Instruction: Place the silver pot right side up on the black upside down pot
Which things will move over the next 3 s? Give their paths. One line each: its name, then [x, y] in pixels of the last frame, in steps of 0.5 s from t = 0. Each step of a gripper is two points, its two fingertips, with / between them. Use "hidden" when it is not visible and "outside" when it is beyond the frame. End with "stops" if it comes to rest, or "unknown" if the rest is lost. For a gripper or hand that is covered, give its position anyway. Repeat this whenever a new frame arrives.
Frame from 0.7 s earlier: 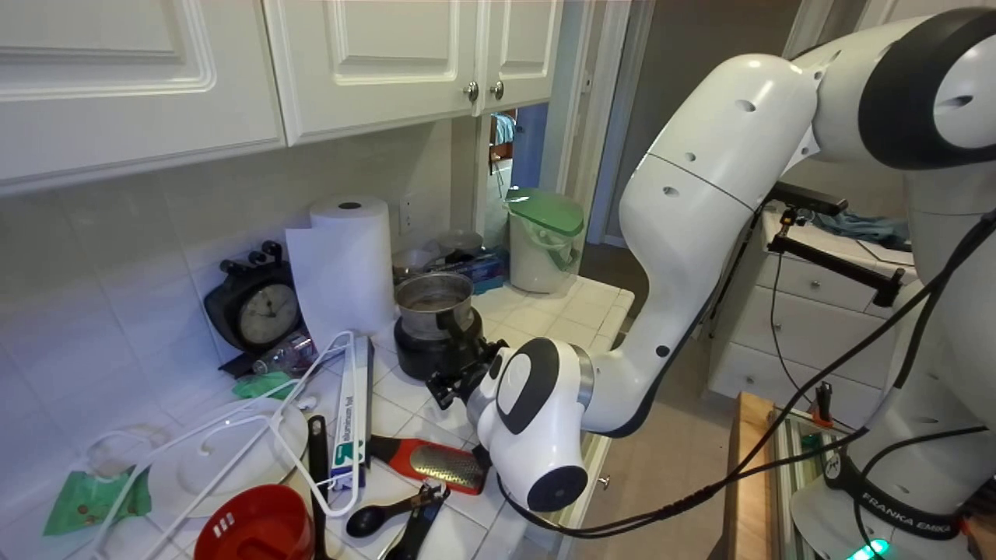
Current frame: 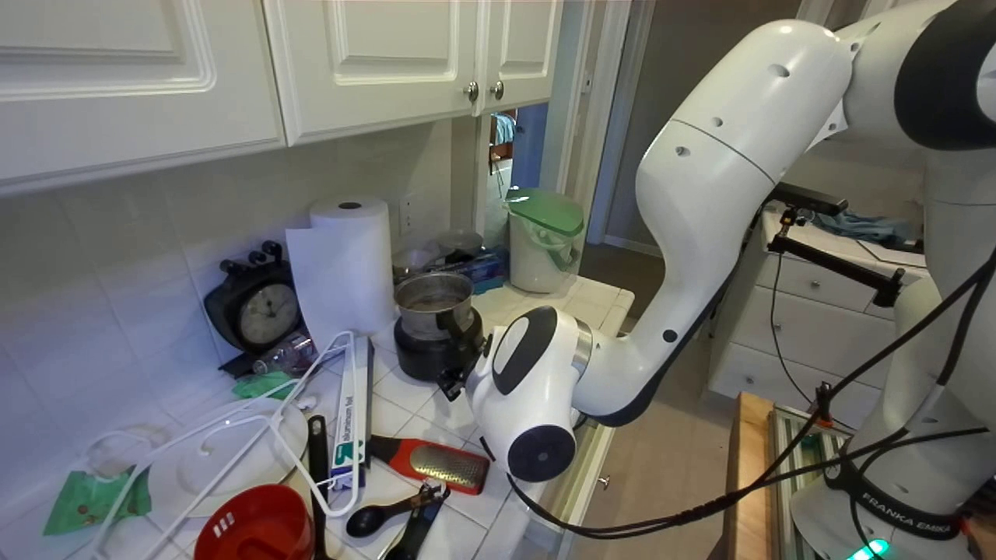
gripper: [489, 338]/[448, 364] [491, 325]/[453, 355] [489, 312]/[455, 345] [487, 293]/[450, 322] [487, 272]/[448, 295] [487, 262]/[446, 282] [488, 258]/[445, 276]

